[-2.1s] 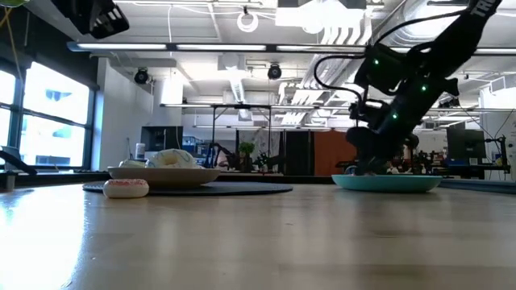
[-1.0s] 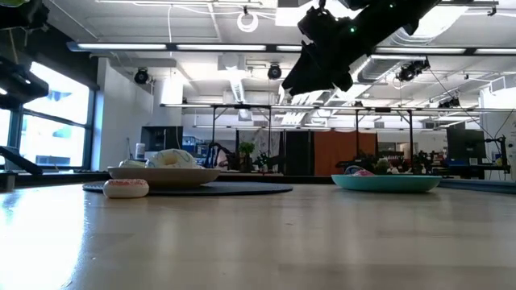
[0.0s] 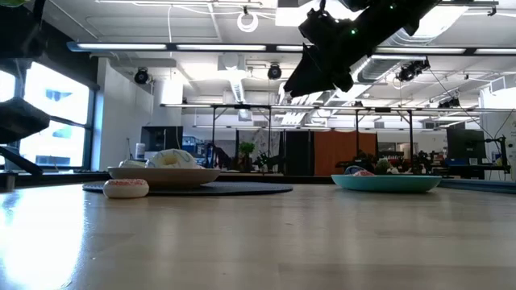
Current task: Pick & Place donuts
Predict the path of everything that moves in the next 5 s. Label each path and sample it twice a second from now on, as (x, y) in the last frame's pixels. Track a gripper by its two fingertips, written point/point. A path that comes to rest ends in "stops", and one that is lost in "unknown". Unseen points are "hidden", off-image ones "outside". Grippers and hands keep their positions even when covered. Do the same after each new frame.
green frosted donut: hidden hidden hidden (93, 106) (203, 50) (235, 49) (231, 52) (243, 23) (250, 14) (262, 28) (312, 77)
robot's left gripper: outside outside outside (92, 105)/(90, 104) (195, 51)/(194, 51) (228, 51)/(228, 51) (221, 56)/(221, 56) (235, 34)/(235, 33) (240, 19)/(240, 19) (237, 41)/(236, 17) (222, 69)/(214, 42)
robot's right gripper: (284, 90)/(290, 96) (279, 76)/(281, 82) (284, 2)/(273, 6) (259, 32)/(251, 24) (257, 36)/(251, 23) (253, 38)/(245, 21) (262, 41)/(252, 22) (256, 18)/(249, 0) (255, 8)/outside (258, 16)/(257, 15) (300, 119)/(300, 119)

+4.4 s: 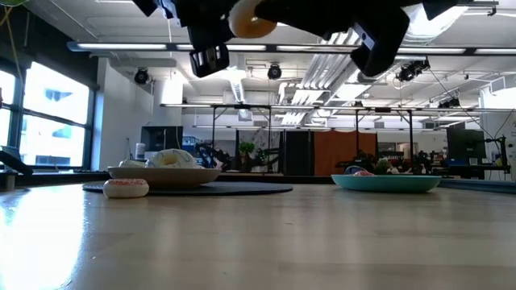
green frosted donut: (252, 18) (302, 67) (352, 116) (385, 153) (390, 164) (386, 170) hidden hidden hidden hidden hidden
robot's left gripper: (239, 32)/(238, 14) (222, 70)/(215, 43) (207, 65)/(193, 36) (203, 73)/(190, 46) (200, 68)/(186, 38) (177, 74)/(162, 42) (148, 89)/(134, 59) (117, 59)/(103, 32) (133, 21)/(127, 7) (136, 17)/(132, 3) (139, 21)/(135, 9)
robot's right gripper: (255, 7)/(254, 5) (288, 108)/(288, 107) (373, 133)/(373, 133) (381, 154)/(382, 154) (387, 165)/(389, 162) (380, 170)/(384, 162) (374, 152)/(381, 145) (251, 81)/(255, 91) (225, 94)/(233, 104) (156, 155)/(167, 158) (142, 179)/(152, 181)

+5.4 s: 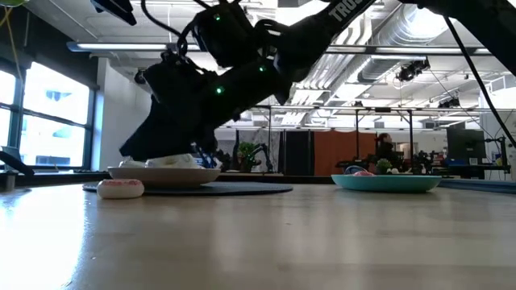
white donut with red sprinkles: (120, 188) (124, 188) (128, 186) (135, 184) (239, 104) (367, 142) hidden hidden hidden hidden hidden
robot's left gripper: (135, 23)/(132, 12) (134, 23)/(130, 11) (133, 23)/(129, 10) (133, 22)/(128, 9) (133, 21)/(129, 8) (134, 21)/(129, 7) (134, 21)/(130, 7) (133, 21)/(129, 7) outside outside (108, 23)/(95, 6)
robot's right gripper: (124, 151)/(134, 156) (118, 169)/(128, 172) (132, 178)/(142, 179) (142, 179)/(142, 179) (232, 104)/(232, 104) (380, 128)/(380, 128) (402, 174)/(403, 173) (367, 125)/(372, 124) (358, 39)/(361, 41) (377, 45)/(378, 50) (403, 50)/(402, 56)

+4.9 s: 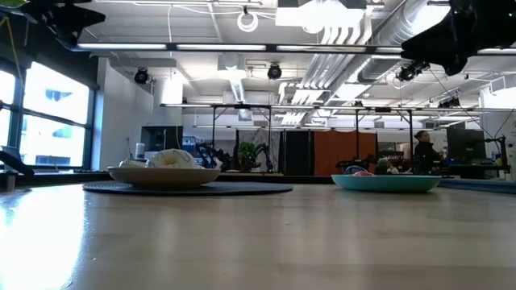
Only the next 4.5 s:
robot's left gripper: (105, 16)/outside (121, 47)/(108, 32) (127, 60)/(112, 45) (127, 78)/(112, 65) stops
robot's right gripper: (400, 48)/(399, 55) (406, 71)/(403, 76) (401, 64)/(397, 69) stops

